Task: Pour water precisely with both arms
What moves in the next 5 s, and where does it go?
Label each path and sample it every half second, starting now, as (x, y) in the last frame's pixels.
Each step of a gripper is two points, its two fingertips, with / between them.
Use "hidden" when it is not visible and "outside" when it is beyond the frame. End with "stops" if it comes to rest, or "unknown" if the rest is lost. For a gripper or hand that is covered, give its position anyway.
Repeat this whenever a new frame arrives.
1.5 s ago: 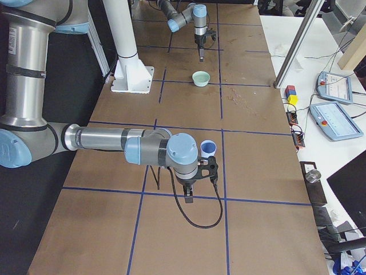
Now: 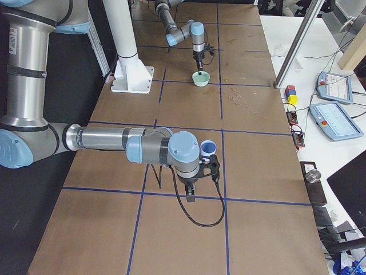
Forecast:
light green bowl: (201, 78) (206, 68) (212, 57) (213, 48) (212, 39) (211, 30) (209, 28) (206, 29) (203, 32) stops
robot's left gripper: (201, 75)/(201, 75) (203, 72)/(203, 72) (212, 56)/(212, 56) (218, 38)/(218, 38) (218, 25)/(218, 25) (214, 25)/(214, 25) (211, 26)/(211, 27) (207, 26)/(207, 26) (205, 30)/(205, 30) stops

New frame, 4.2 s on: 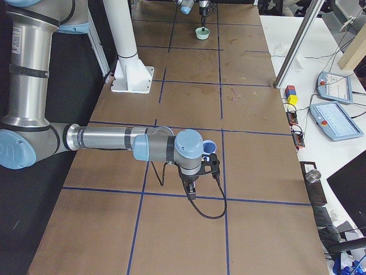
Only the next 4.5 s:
robot's left gripper: (204, 31)/(204, 31) (205, 31)/(204, 32) (205, 27)/(204, 29) (210, 17)/(208, 20) (212, 1)/(208, 5) outside outside outside stops

